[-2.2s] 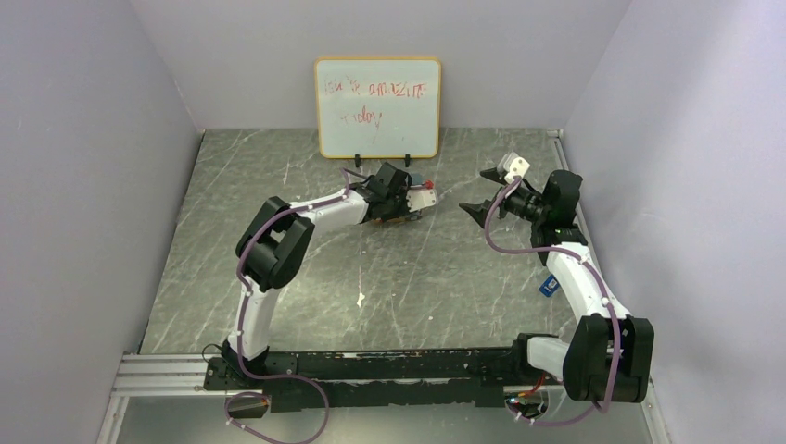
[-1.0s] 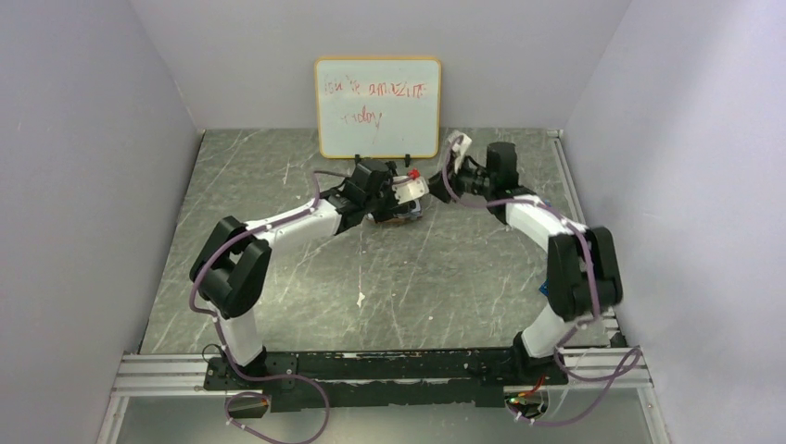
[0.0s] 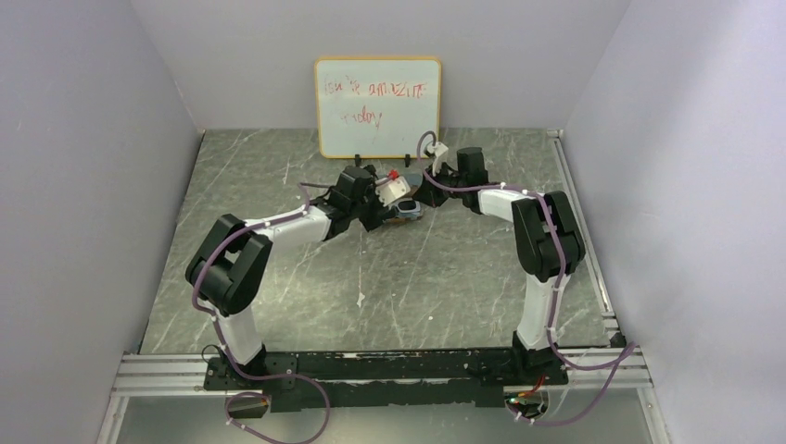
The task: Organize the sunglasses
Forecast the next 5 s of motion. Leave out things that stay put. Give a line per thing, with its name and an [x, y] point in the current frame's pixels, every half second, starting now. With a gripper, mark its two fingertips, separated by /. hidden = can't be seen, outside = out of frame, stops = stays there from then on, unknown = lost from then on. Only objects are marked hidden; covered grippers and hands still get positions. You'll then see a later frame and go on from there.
robot's left gripper: [365, 186]/[381, 213] [362, 194]/[378, 222] [362, 196]/[378, 224] [367, 195]/[383, 223] [367, 199]/[383, 226] [365, 197]/[382, 223] [362, 145]/[382, 171] [381, 170]/[397, 186] [379, 171]/[396, 185] [370, 166]/[388, 180] [373, 176]/[387, 184]
robot's right gripper: [412, 198]/[412, 197] [410, 198]/[412, 197] [409, 198]/[411, 197] [409, 198]/[410, 197] [409, 200]/[410, 199] [409, 202]/[412, 200] [419, 215]/[424, 199] [403, 243]/[404, 236] [396, 239]/[397, 233] [395, 231]/[396, 222] [397, 241]/[398, 234]

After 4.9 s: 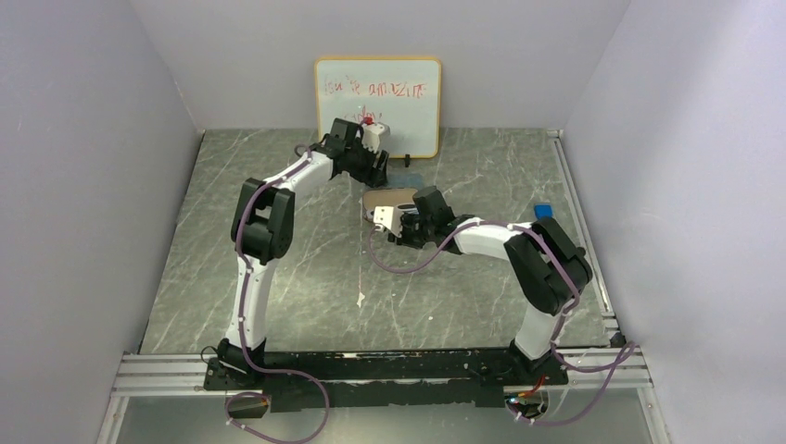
robot's left gripper: [373, 175]/[388, 184] [379, 180]/[393, 189] [384, 189]/[393, 195] [386, 194]/[394, 198] [387, 191]/[391, 193] [392, 192]/[393, 193] [393, 219]/[393, 219] [391, 201]/[395, 205] [363, 194]/[379, 215] [352, 205]/[370, 228] [363, 214]/[374, 228]
robot's right gripper: [397, 240]/[398, 232] [397, 243]/[398, 236] [398, 239]/[400, 232] [397, 235]/[398, 228] [394, 234]/[396, 227] [394, 233]/[395, 227] [393, 232]/[395, 226] [400, 226]/[402, 214] [424, 222]/[434, 190] [420, 230]/[431, 202] [414, 224]/[427, 199]

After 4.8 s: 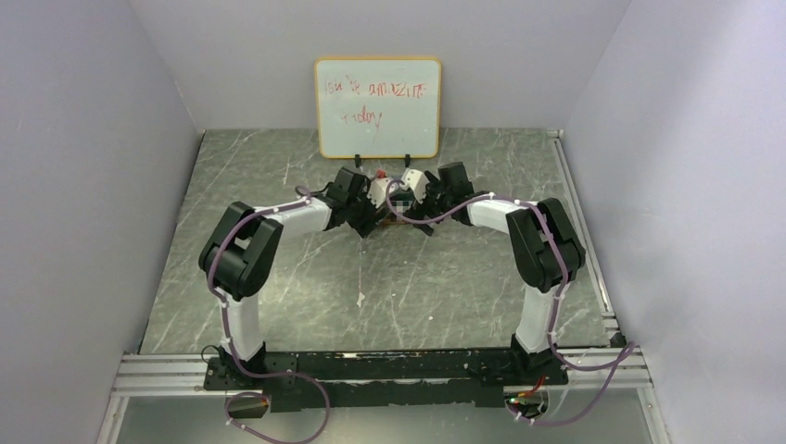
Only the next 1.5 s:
robot's left gripper: [361, 209]/[375, 227] [368, 214]/[377, 225] [368, 208]/[378, 220] [334, 194]/[355, 218]
robot's right gripper: [414, 225]/[427, 199] [413, 218]/[425, 198] [415, 217]/[429, 197] [439, 205]/[460, 179]

